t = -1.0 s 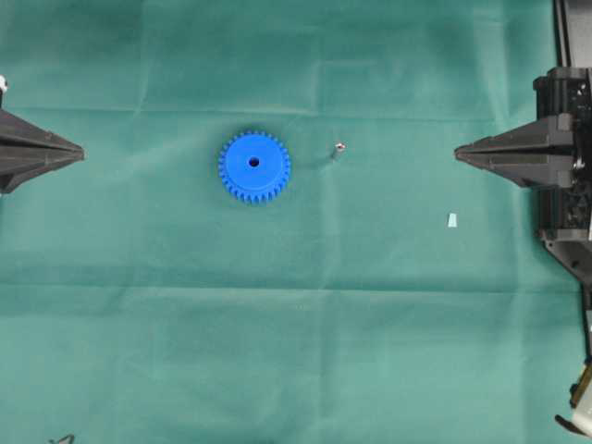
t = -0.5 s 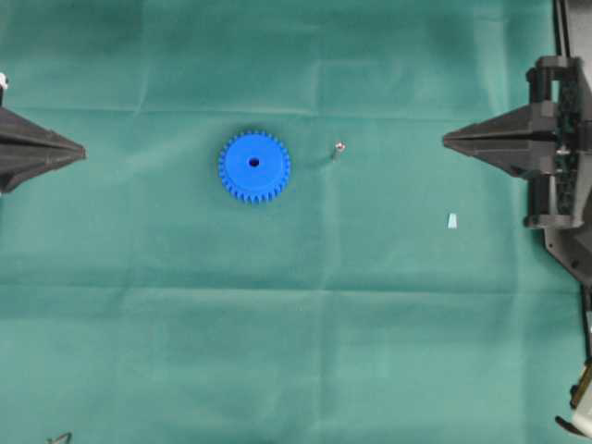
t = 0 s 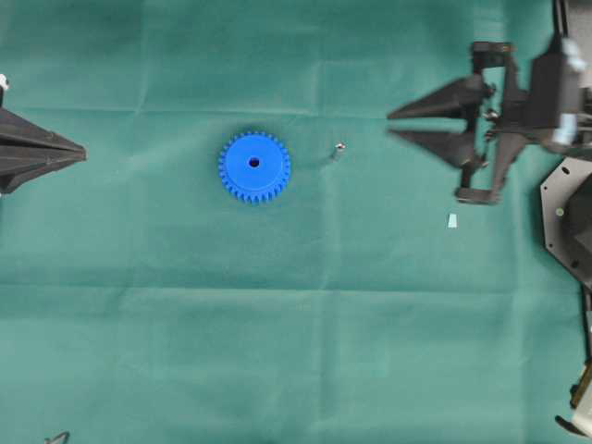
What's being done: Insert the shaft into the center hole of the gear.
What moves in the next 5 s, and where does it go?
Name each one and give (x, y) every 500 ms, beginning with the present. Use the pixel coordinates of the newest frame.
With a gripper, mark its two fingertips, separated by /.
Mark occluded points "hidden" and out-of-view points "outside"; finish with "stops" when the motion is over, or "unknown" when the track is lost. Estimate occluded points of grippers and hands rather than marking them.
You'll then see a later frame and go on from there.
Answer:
small metal shaft: (338, 152) (338, 152) (338, 152) (338, 152) (341, 144) (344, 138) (289, 142) (258, 144) (253, 152) stops
robot's right gripper: (389, 136)/(393, 104) (331, 165)/(341, 113) (327, 169)/(339, 124) (333, 153)/(335, 144) (335, 146)/(337, 136) (349, 136)/(351, 125) (290, 140)/(292, 130) (247, 142)/(249, 132) (247, 156)/(249, 146) (245, 154)/(247, 144) (242, 146)/(244, 136)

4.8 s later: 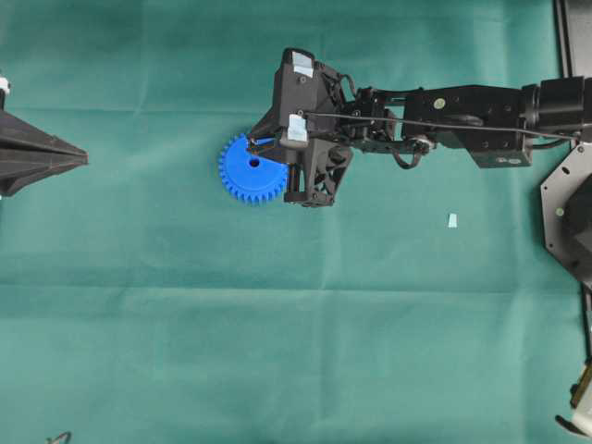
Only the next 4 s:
small metal shaft: (252, 147) (253, 154) (253, 160) stops
robot's right gripper: (243, 147)/(245, 136) (241, 155)/(244, 145) (242, 161)/(244, 151) (241, 165)/(244, 156) (243, 169)/(246, 155) (234, 180)/(246, 125) (263, 159)/(273, 96) (351, 158)/(359, 91) (398, 163)/(404, 97)

